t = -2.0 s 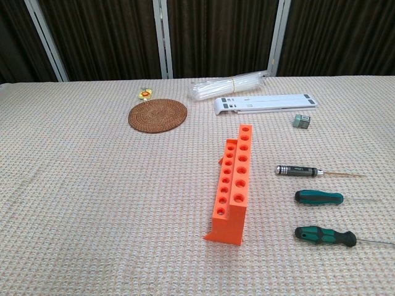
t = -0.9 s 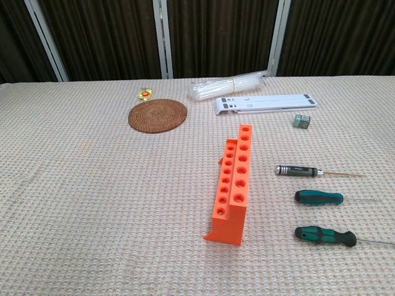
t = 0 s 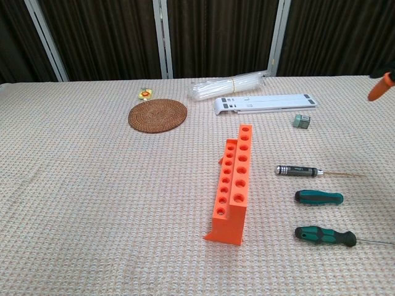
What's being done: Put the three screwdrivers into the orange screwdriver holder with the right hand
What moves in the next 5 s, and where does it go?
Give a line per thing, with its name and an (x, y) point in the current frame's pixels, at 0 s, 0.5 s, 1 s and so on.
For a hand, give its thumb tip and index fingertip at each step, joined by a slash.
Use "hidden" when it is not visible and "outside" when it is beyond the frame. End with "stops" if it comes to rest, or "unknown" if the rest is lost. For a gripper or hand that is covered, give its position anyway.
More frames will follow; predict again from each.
black and silver screwdriver: (307, 171) (307, 171) (307, 171) (308, 171) (309, 171) (308, 166) (301, 154) (280, 119) (269, 76) (262, 69) (234, 96)
right robot hand: (394, 126)/(370, 99) (315, 160)/(296, 136) (295, 170)/(282, 155) (293, 175)/(280, 163) (292, 178)/(281, 167) (294, 173)/(285, 163) (291, 159)/(283, 148) (282, 110)/(278, 98) (276, 56)/(271, 46) (271, 46)/(265, 35) (245, 72)/(234, 59)

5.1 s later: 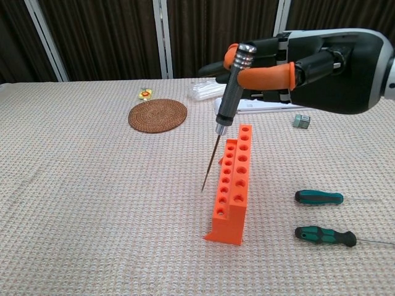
black and silver screwdriver: (228, 103) (246, 121) (260, 116) (262, 123) (251, 142) (242, 166) (240, 181) (238, 183) (235, 183) (238, 186) (238, 186)
right robot hand: (239, 78)/(226, 65) (256, 100)/(243, 87) (270, 94)/(257, 82) (272, 102)/(258, 90) (260, 125)/(247, 111) (247, 154)/(235, 139) (243, 172)/(231, 158) (238, 175)/(228, 164) (236, 175)/(226, 165) (249, 198)/(206, 116) (287, 156)/(247, 92)

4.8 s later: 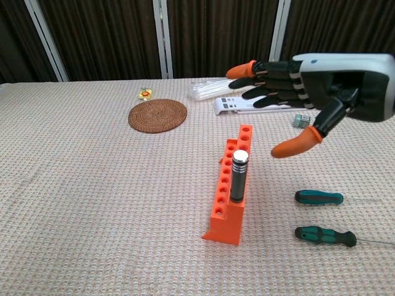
teal screwdriver with smooth handle: (326, 198) (326, 198) (326, 198) (326, 198) (326, 198) (328, 193) (327, 184) (312, 132) (296, 59) (268, 67) (248, 88)
right robot hand: (272, 154)/(227, 75) (308, 161)/(278, 118) (331, 184)/(309, 163) (322, 199)/(306, 180) (320, 205)/(310, 189) (325, 201)/(314, 187) (324, 191)/(314, 177) (309, 135)/(306, 115) (295, 54)/(294, 49) (268, 62)/(272, 57) (245, 86)/(252, 72)

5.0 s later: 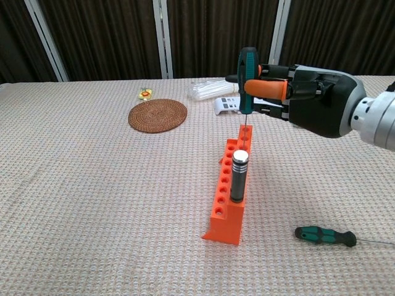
teal screwdriver with smooth handle: (248, 88) (243, 101) (241, 109) (240, 121) (221, 153) (216, 159) stops
right robot hand: (245, 86)/(252, 72) (239, 100)/(248, 82) (238, 109)/(246, 89) (237, 123)/(245, 99) (237, 128)/(231, 104) (256, 110)/(243, 86) (307, 128)/(288, 105) (351, 173)/(319, 142) (363, 226)/(322, 188) (351, 252)/(308, 215) (335, 245)/(301, 209)

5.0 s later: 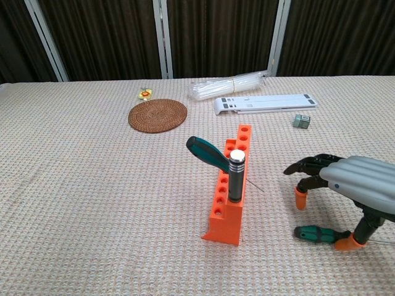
green and black screwdriver with contoured handle: (331, 236) (324, 221) (322, 216) (320, 211) (318, 207) (318, 208) (317, 212) (317, 216) (315, 195) (297, 136) (286, 71)
right robot hand: (335, 245)/(301, 209) (327, 226)/(296, 196) (327, 224)/(297, 199) (328, 219)/(298, 197) (326, 214)/(296, 194) (324, 221)/(293, 202) (322, 226)/(301, 210) (318, 226)/(302, 215) (308, 208)/(297, 189) (293, 139)/(292, 105) (281, 64)/(285, 42)

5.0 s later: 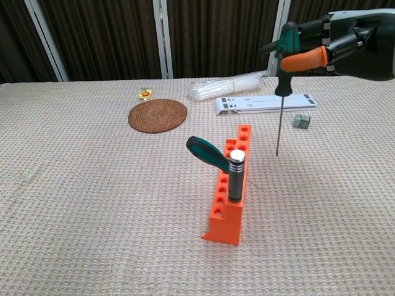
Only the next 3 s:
green and black screwdriver with contoured handle: (286, 71) (261, 57) (253, 65) (252, 83) (244, 112) (234, 128) (225, 135)
right robot hand: (281, 64)/(285, 42) (257, 49)/(264, 30) (248, 58)/(254, 38) (248, 79)/(254, 55) (238, 110)/(243, 80) (233, 123)/(232, 94) (236, 123)/(222, 98)

